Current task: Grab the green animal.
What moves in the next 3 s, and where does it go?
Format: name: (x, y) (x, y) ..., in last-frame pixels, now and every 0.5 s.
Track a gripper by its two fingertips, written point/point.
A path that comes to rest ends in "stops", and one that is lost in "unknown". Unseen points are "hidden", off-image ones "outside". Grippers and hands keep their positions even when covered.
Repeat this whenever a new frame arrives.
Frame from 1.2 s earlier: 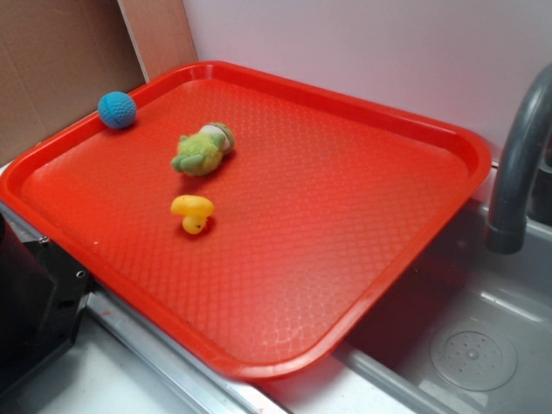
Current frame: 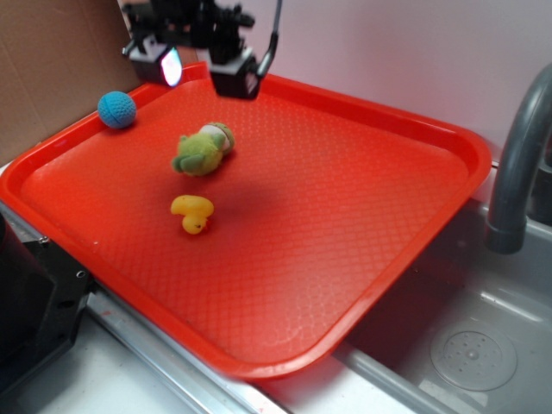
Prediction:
green plush animal: (204, 150) (201, 150) (181, 122) (135, 50) (101, 5) (88, 3) (94, 11)
robot's right gripper: (174, 77)/(235, 84) (175, 141)/(230, 149) (170, 136)/(212, 142) (139, 56)/(179, 59) outside/(125, 6) outside/(115, 7) (111, 32)/(140, 43)

